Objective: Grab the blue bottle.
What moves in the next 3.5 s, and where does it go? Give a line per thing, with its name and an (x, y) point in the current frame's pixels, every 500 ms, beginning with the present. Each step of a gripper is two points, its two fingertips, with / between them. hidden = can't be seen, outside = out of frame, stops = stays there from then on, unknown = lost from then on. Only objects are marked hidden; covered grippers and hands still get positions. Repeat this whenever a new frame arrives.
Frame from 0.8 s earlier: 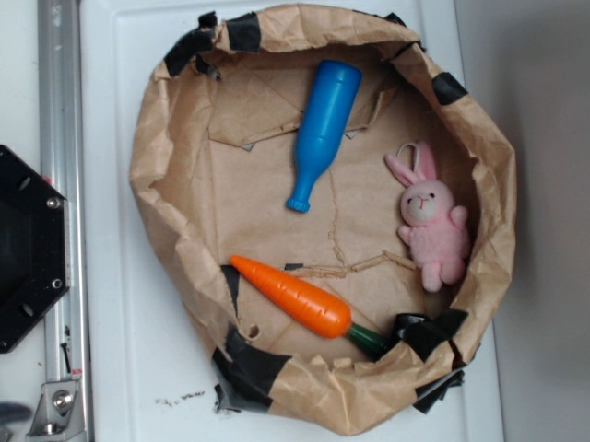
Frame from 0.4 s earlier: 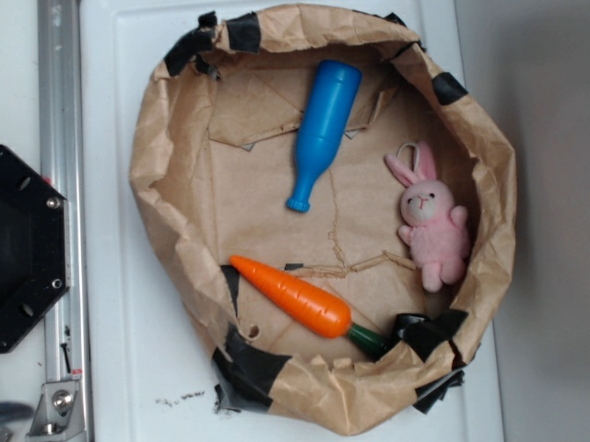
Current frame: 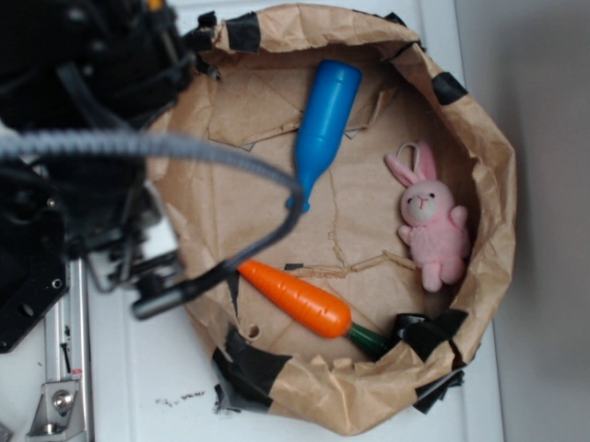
blue plastic bottle: (324, 128) (324, 128) (324, 128) (324, 128) (322, 107) (329, 92) (348, 166) (371, 230)
black robot gripper: (51, 226)/(152, 198) (226, 163)/(298, 198) (288, 152)/(361, 195) (290, 133)/(356, 171) (298, 114)/(344, 140) (307, 104)/(344, 122) (323, 164)/(361, 192) (339, 221)/(382, 260)

